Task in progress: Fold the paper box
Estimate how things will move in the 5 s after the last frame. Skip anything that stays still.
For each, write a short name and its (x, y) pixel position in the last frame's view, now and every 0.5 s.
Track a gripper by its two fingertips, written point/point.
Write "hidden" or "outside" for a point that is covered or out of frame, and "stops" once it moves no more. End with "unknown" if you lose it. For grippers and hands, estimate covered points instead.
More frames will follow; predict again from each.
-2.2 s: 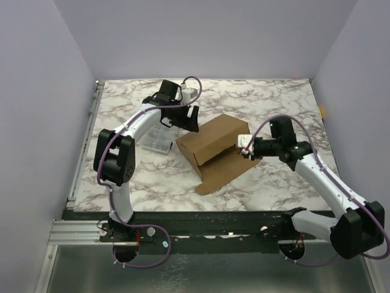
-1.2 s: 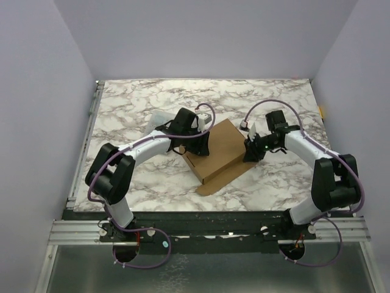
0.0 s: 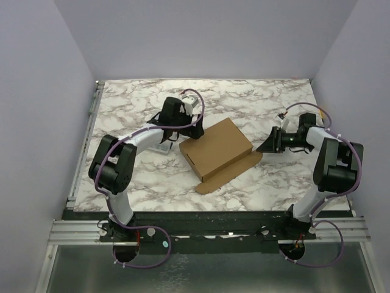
brown cardboard box: (219, 155) (220, 157) (219, 157) (218, 156) (217, 156) (217, 156) (217, 156) (217, 156) (217, 156) (215, 155) (212, 150)
robot's left gripper: (188, 126)/(203, 132) (186, 147)/(200, 147) (182, 151)/(198, 150) (183, 148)/(200, 149) (184, 152)/(199, 158) (194, 171)/(211, 181) (213, 190)/(218, 210) (222, 194)/(223, 206) (228, 198)/(228, 202) (229, 195)/(229, 195) (228, 183)/(228, 183)
robot's right gripper: (257, 149)/(260, 150) (248, 149)/(250, 149) (239, 139)/(242, 139) (246, 150)/(251, 153) (243, 146)/(245, 146) (241, 197)/(237, 179) (246, 177)/(246, 160) (249, 179)/(248, 164) (249, 179)/(248, 165) (249, 181)/(248, 165) (247, 186)/(244, 165)

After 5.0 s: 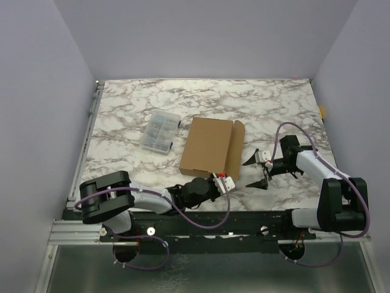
brown cardboard box: (212, 150) (210, 151) (209, 151) (208, 152) (207, 155) (205, 159) (205, 161) (205, 161) (205, 161) (203, 161) (201, 162)
robot's left gripper: (228, 183)/(228, 183) (222, 185)/(222, 185) (220, 185)/(220, 185) (218, 185)/(218, 185) (217, 184)/(217, 184) (216, 181)/(216, 181) (203, 155)/(213, 165) (195, 167)/(204, 174) (189, 210)/(196, 210) (200, 210)/(205, 209) (202, 205)/(210, 203)
robot's right gripper: (246, 185)/(243, 165) (249, 132)/(256, 129) (239, 128)/(244, 131) (238, 125)/(241, 127) (239, 132)/(239, 132) (238, 136)/(239, 136) (238, 136)/(240, 136) (238, 138)/(240, 138) (234, 141)/(235, 141) (234, 143)/(235, 143) (234, 146)/(234, 146)

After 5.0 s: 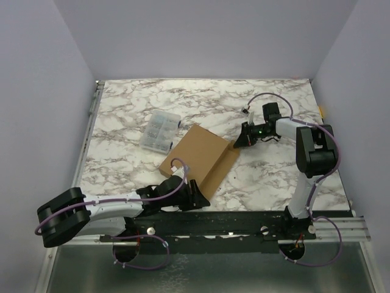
robot's left gripper: (202, 206)/(210, 204) (193, 209)/(203, 204) (196, 203)/(206, 197) (200, 198)/(209, 192) (203, 196)/(211, 189) (199, 193)/(206, 185) (195, 194)/(201, 186) (193, 193)/(198, 185) (192, 193)/(197, 185) (193, 191)/(199, 183) (195, 190)/(199, 181)
robot's right gripper: (234, 146)/(234, 146) (235, 144)/(235, 144) (235, 144)/(235, 144) (235, 145)/(235, 145) (235, 145)/(235, 145) (234, 146)/(235, 145) (234, 146)/(236, 145) (236, 143)/(240, 138) (220, 195)/(215, 184) (211, 198)/(206, 188) (206, 202)/(202, 192)

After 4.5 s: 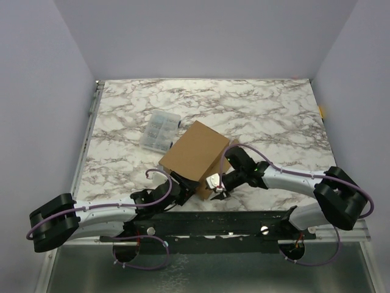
brown cardboard box: (200, 159) (199, 158) (199, 156) (199, 153) (200, 147) (202, 144) (203, 143) (204, 142) (205, 141) (208, 140) (208, 140)
robot's left gripper: (193, 191)/(199, 183) (195, 190)/(199, 181) (196, 189)/(200, 180) (198, 188)/(201, 180) (198, 181)/(204, 172) (175, 157)/(193, 153) (166, 156)/(184, 153) (170, 158)/(184, 156) (172, 156)/(185, 155) (174, 155)/(187, 154) (177, 155)/(188, 154)
robot's right gripper: (211, 198)/(206, 189) (206, 202)/(202, 192) (204, 197)/(203, 190) (204, 193)/(204, 191) (209, 182)/(209, 182) (219, 173)/(219, 173) (219, 173)/(219, 173) (219, 172)/(219, 172) (219, 172)/(219, 172) (220, 171)/(220, 171) (218, 168)/(218, 168)

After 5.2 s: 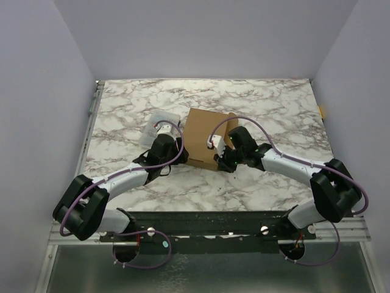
robot's left gripper: (177, 155)/(188, 154) (178, 156)/(189, 155) (174, 146)/(191, 145) (194, 143)/(206, 161) (208, 152)/(211, 172) (214, 148)/(219, 168) (219, 151)/(226, 171) (219, 159)/(228, 177) (215, 156)/(226, 171) (213, 153)/(226, 167) (213, 153)/(226, 167)
robot's right gripper: (217, 168)/(218, 166) (223, 158)/(225, 154) (248, 130)/(256, 128) (242, 111)/(248, 107) (239, 111)/(243, 108) (235, 114)/(238, 112) (233, 112)/(237, 111) (230, 114)/(234, 113) (230, 113)/(234, 113) (230, 113)/(234, 112) (229, 110)/(232, 109)

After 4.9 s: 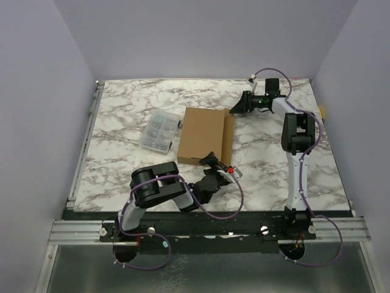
brown cardboard box: (206, 137) (205, 137) (202, 137) (203, 141) (203, 145) (202, 154) (199, 162) (197, 165) (196, 167) stops
robot's left gripper: (213, 153)/(226, 166) (211, 154)/(225, 167) (207, 154)/(220, 167) (206, 154)/(220, 167) (207, 156)/(220, 172) (213, 161)/(225, 181) (209, 175)/(218, 195) (206, 172)/(218, 192) (203, 139)/(220, 152) (205, 144)/(218, 157) (205, 146)/(216, 157)
robot's right gripper: (229, 112)/(233, 111) (225, 111)/(228, 110) (227, 117)/(228, 116) (228, 115)/(228, 115) (230, 122)/(231, 122) (228, 137)/(230, 136) (226, 142)/(229, 141) (225, 145)/(229, 142) (225, 146)/(228, 143) (224, 140)/(226, 138) (225, 142)/(225, 142)

